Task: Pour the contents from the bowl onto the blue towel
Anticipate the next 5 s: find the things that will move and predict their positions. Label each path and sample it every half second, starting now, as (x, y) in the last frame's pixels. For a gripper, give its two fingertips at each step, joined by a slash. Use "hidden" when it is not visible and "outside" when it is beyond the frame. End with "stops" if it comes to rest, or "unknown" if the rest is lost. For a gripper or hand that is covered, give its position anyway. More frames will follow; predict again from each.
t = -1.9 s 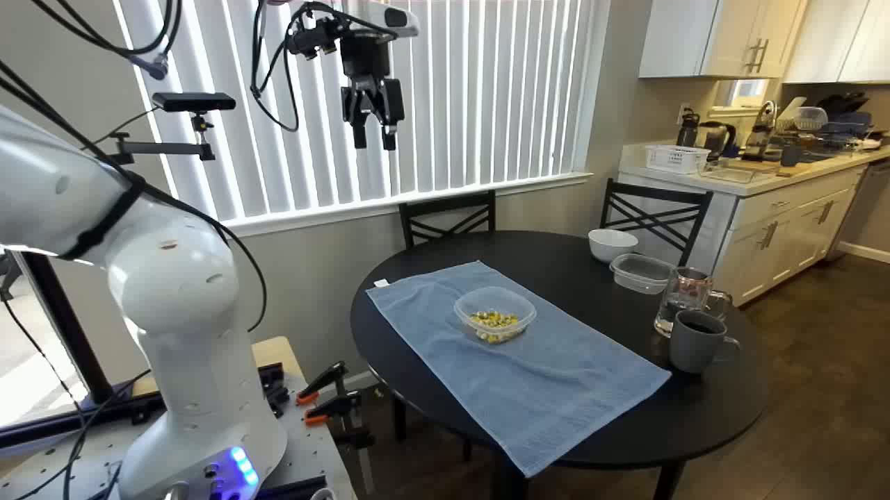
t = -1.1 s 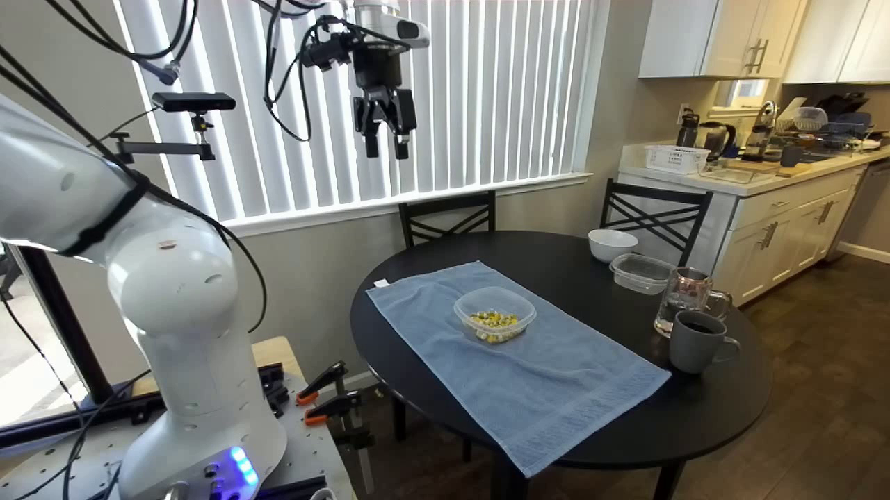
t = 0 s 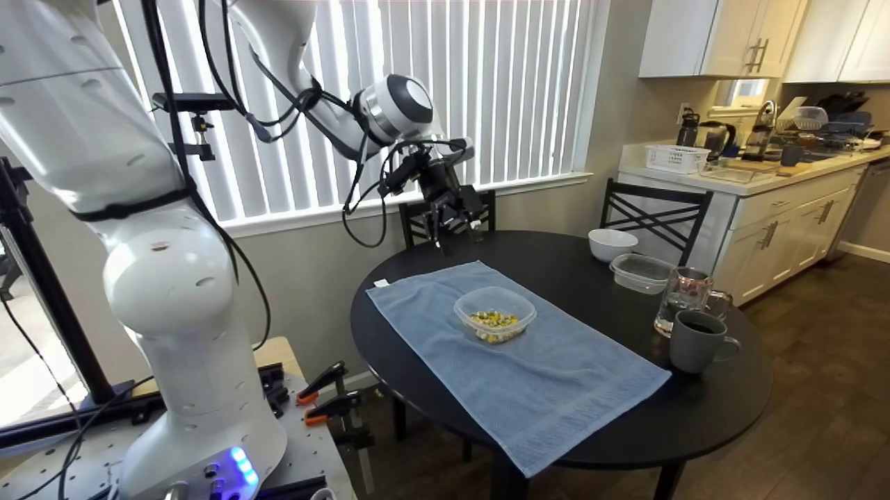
gripper: (479, 243)/(452, 256) (504, 240)/(482, 265) (510, 222)/(493, 258) (509, 244)/(493, 283) (508, 258)/(492, 296) (515, 250)/(505, 290) (512, 258)/(508, 290) (514, 244)/(508, 269) (500, 262)/(494, 283) (496, 270)/(486, 282) (494, 268)/(483, 277)

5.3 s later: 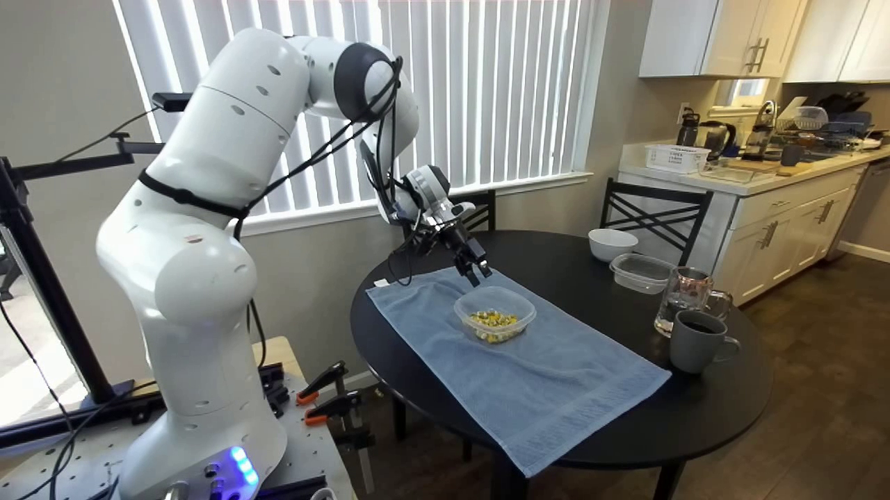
clear plastic bowl: (495, 315) (495, 315) (495, 315) (497, 314) (500, 312) (503, 310) (516, 288) (525, 269) (515, 261) (504, 251) (491, 239)
yellow wrapped candies: (494, 325) (494, 325) (494, 325) (497, 325) (501, 324) (505, 322) (516, 297) (522, 277) (512, 270) (501, 260) (488, 249)
gripper: (490, 275)/(479, 284) (485, 280)/(475, 294) (481, 285)/(469, 302) (483, 294)/(473, 307) (482, 301)/(478, 306) (482, 303)/(481, 304) (492, 289)/(491, 290) (505, 256)/(504, 256) (496, 248)/(495, 247) (485, 237)/(484, 236) (471, 225)/(470, 224)

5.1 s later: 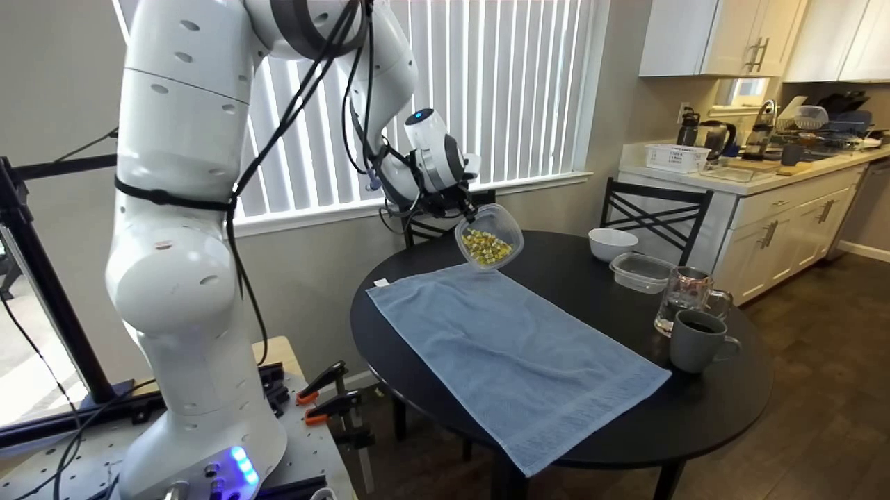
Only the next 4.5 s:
clear plastic bowl: (489, 237) (495, 236) (501, 234) (505, 232) (500, 230) (491, 216) (480, 174) (511, 175) (508, 174) (492, 182)
yellow wrapped candies: (487, 247) (492, 245) (497, 243) (500, 242) (496, 240) (486, 231) (469, 222) (475, 287) (480, 297) (480, 297)
gripper: (472, 221)/(471, 220) (475, 217)/(474, 216) (492, 217)/(491, 216) (483, 216)/(482, 215) (483, 216)/(482, 215) (469, 205)/(468, 204) (464, 154)/(463, 152) (499, 154)/(499, 152) (497, 146)/(497, 144) (481, 160)/(481, 157)

